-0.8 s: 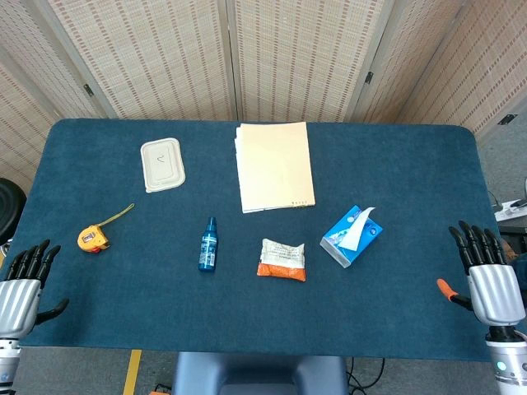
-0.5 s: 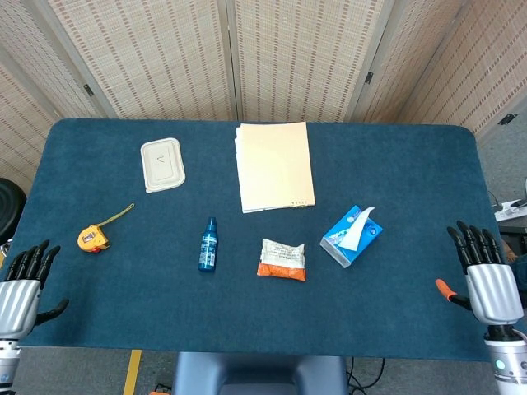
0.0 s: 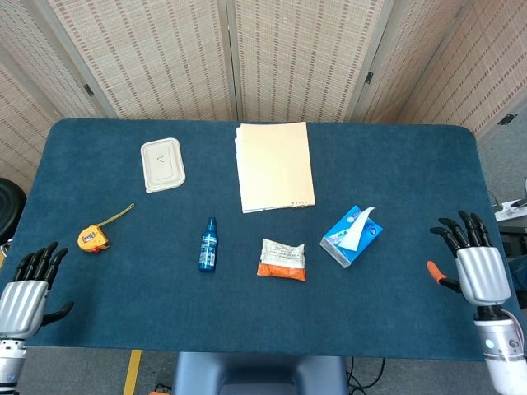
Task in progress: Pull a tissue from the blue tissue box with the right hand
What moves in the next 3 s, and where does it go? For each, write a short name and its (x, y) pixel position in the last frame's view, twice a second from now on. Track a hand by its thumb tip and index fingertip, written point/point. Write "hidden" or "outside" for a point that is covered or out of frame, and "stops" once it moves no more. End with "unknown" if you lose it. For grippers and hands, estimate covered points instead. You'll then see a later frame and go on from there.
white tissue: (355, 230) (355, 230) (355, 230) (352, 233) (349, 237) (348, 231) (347, 259)
right robot hand: (428, 263)/(431, 230) (391, 227)/(392, 203) (357, 232)/(355, 208) (353, 239)/(351, 217) (359, 233)/(358, 227) (360, 227)/(358, 220) (377, 258)/(375, 251)

